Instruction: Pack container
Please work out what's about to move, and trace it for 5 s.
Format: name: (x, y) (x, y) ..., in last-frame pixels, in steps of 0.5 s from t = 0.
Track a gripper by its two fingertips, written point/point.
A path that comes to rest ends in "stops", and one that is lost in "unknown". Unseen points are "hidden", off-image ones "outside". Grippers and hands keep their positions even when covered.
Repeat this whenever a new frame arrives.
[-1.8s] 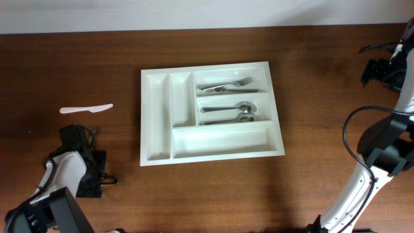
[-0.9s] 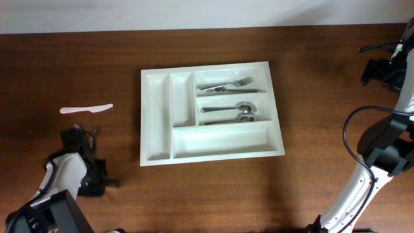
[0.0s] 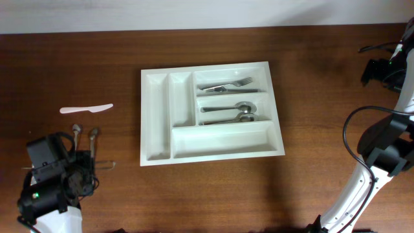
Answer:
metal tongs: (69, 166) (140, 94) (207, 106) (215, 115) (217, 133) (215, 142) stops
robot's left gripper: (87, 169)/(87, 164) (154, 104)/(156, 101) (205, 120)/(208, 121) (201, 122)/(203, 125) (202, 136)/(203, 139) (200, 140)/(202, 150) (210, 109)/(215, 124) (175, 65)/(205, 90) (99, 75)/(139, 74) (89, 99)/(120, 85) (70, 133)/(90, 106)

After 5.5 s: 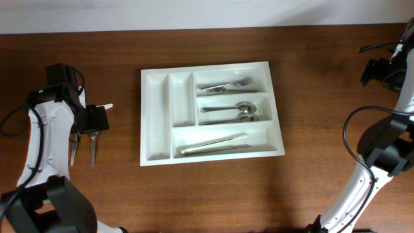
robot's left gripper: (67, 134)/(101, 127) (81, 139)/(112, 135) (78, 146)/(107, 139) (79, 144)/(107, 139) (85, 149)/(112, 143) (85, 148)/(111, 143) (85, 148)/(111, 143) (83, 149)/(110, 144) (83, 149)/(107, 145) (86, 149)/(107, 146) (94, 148)/(98, 147)

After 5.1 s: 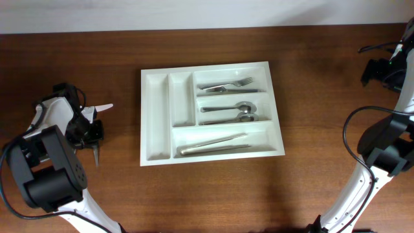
small metal spoon: (95, 147) (103, 128) (136, 105) (180, 96) (180, 94) (184, 107) stops
robot's left gripper: (95, 148)/(97, 147) (99, 135)/(101, 134) (143, 95)/(144, 95) (182, 93)/(184, 93) (174, 90)/(182, 88) (135, 87)/(166, 82) (64, 126)/(99, 123) (64, 146)/(97, 142) (57, 147)/(89, 140) (66, 151)/(96, 144) (68, 144)/(98, 137)

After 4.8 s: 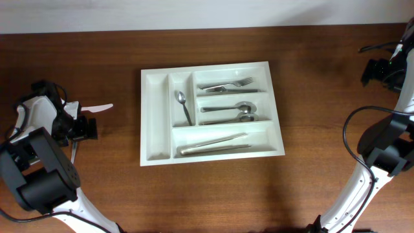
small metal spoon: (75, 143) (75, 143) (78, 144) (86, 133) (121, 117) (163, 99) (186, 101) (188, 104) stops
robot's left gripper: (67, 146)/(97, 139) (70, 144)/(99, 137) (78, 145)/(93, 141) (86, 134)/(86, 134) (107, 100)/(107, 100) (165, 85)/(165, 85) (176, 89)/(188, 87) (103, 90)/(126, 68) (74, 119)/(77, 92) (68, 126)/(68, 100) (74, 130)/(74, 106)

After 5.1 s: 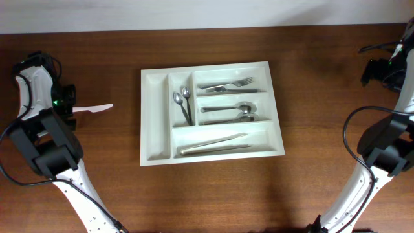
pale pink plastic knife: (87, 109) (87, 109) (87, 109) (85, 113) (81, 116) (75, 123) stops
robot's left gripper: (74, 130)/(74, 106) (75, 130)/(75, 106) (73, 126)/(75, 111) (72, 120)/(73, 117) (69, 107)/(69, 107) (75, 118)/(82, 95) (63, 114)/(87, 99) (52, 105)/(82, 102) (49, 107)/(77, 114) (65, 128)/(91, 134) (68, 128)/(85, 133)

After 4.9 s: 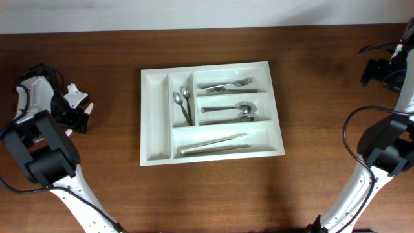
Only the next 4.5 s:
pale pink plastic knife: (76, 124) (80, 120) (106, 99) (141, 94) (156, 107) (157, 111) stops
robot's left gripper: (67, 128)/(86, 133) (76, 130)/(77, 131) (106, 97)/(108, 97) (149, 100)/(151, 100) (145, 96)/(164, 91) (86, 61)/(113, 49) (51, 67)/(77, 51) stops
robot's right gripper: (366, 85)/(398, 97) (366, 85)/(398, 97) (366, 85)/(398, 97) (366, 85)/(398, 97) (366, 85)/(398, 97) (366, 84)/(398, 96) (362, 70)/(392, 83) (347, 53)/(391, 59) (383, 136)/outside (391, 146)/outside

